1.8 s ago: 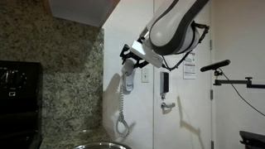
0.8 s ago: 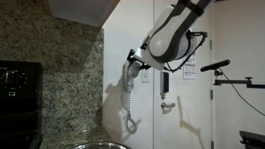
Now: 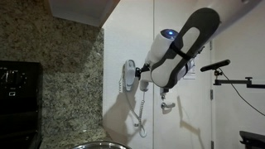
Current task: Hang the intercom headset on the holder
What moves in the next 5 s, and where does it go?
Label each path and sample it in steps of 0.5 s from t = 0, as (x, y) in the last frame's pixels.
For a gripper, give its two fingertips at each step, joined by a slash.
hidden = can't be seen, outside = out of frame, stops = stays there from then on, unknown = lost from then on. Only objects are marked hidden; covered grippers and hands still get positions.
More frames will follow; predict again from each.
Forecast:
white corded intercom handset: (144, 78) (142, 80) (145, 83) (152, 83) (147, 79) (138, 77) (134, 76) stops
gripper: (147, 80)/(139, 79) (145, 81)/(137, 80) (149, 85)/(141, 85) (156, 85)/(147, 85) (150, 80)/(142, 79) (140, 76)/(131, 77) (134, 76)/(126, 77) (141, 76)/(133, 76) (142, 75)/(134, 76) (139, 75)/(131, 75) (140, 76)/(132, 76)

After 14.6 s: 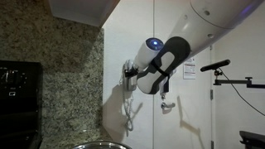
white corded intercom handset: (131, 77) (131, 80) (131, 82) (131, 84) (132, 83) (135, 81) (138, 72) (132, 71) (116, 81) (95, 89) (89, 94)
gripper: (136, 77)/(129, 77) (137, 77)/(129, 78) (137, 77)/(129, 77) (137, 77)/(130, 77) (137, 78)/(130, 78) (140, 74)/(133, 75) (144, 63)/(136, 63) (139, 62)/(131, 62) (119, 69)/(110, 71) (96, 78)/(85, 82) (91, 81)/(81, 86)

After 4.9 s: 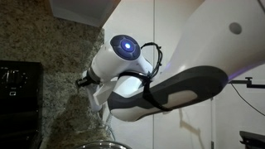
white corded intercom handset: (92, 92) (73, 107) (72, 117) (72, 127) (72, 136) (69, 142) (72, 146) (75, 147) (76, 146) (77, 145) (78, 144)
gripper: (93, 80)/(83, 84) (70, 93)/(59, 103) (70, 112)/(62, 126) (84, 127)/(81, 142) (62, 130)/(57, 147) (52, 143)/outside outside outside (59, 140)/outside (64, 125)/(57, 147) (75, 110)/(69, 130)

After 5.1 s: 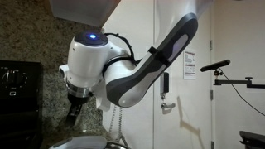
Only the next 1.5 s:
gripper: (79, 103)/(72, 123) (98, 91)/(91, 109) (130, 83)/(122, 101) (157, 75)/(149, 91)

